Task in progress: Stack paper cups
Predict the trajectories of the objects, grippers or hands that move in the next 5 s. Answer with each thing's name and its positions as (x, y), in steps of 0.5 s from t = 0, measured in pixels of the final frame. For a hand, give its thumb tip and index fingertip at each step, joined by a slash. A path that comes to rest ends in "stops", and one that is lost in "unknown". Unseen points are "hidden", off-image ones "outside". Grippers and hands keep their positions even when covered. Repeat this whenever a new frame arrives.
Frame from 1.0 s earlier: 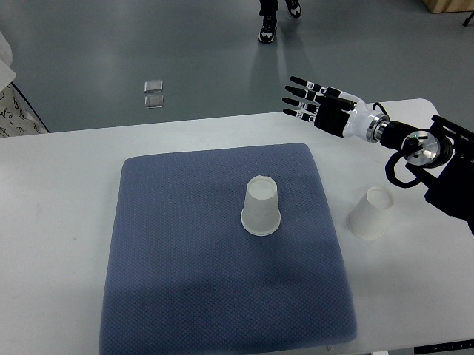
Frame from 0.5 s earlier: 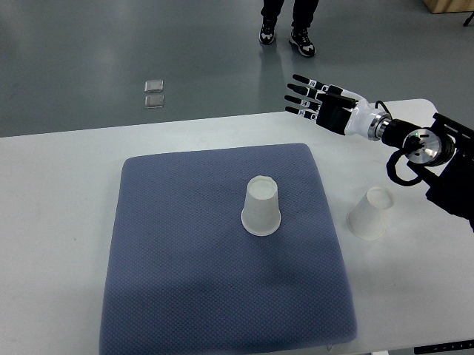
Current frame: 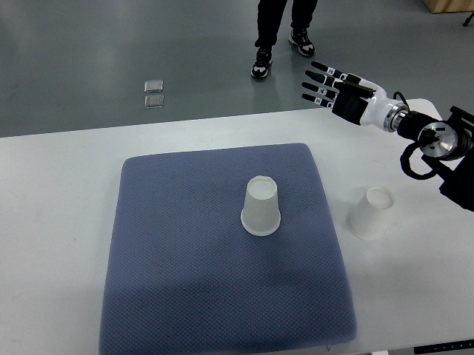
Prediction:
white paper cup: (370, 214) (370, 214) (370, 214) (370, 214) (370, 214) (370, 214) (370, 214) (370, 212) (357, 196) (310, 149) (286, 139)
black and white robot hand: (333, 85)/(312, 64) (381, 88)/(364, 60) (390, 137)/(366, 90) (397, 204)/(355, 164) (396, 221)/(355, 182) (391, 224)/(354, 188) (385, 224)/(352, 196) (381, 220)/(354, 198) (366, 202)/(342, 182) (322, 155)/(294, 134) (299, 145)/(269, 123)

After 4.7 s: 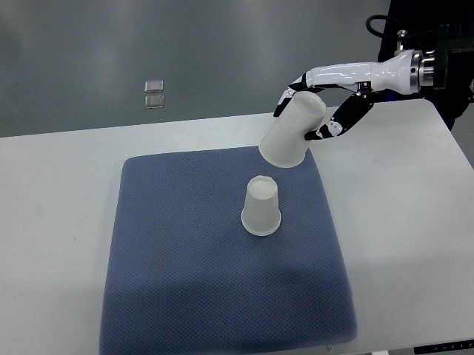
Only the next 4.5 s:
white paper cup: (292, 131) (282, 144) (273, 158) (263, 172) (262, 191) (261, 203) stops
black and white robot hand: (305, 137)/(275, 115) (296, 150)/(265, 129) (286, 163)/(256, 144) (276, 177)/(247, 158) (282, 186)/(238, 153) (284, 161)/(242, 115) (301, 102)/(274, 59) (331, 84)/(307, 60) (330, 91)/(310, 71) (325, 97)/(304, 78)

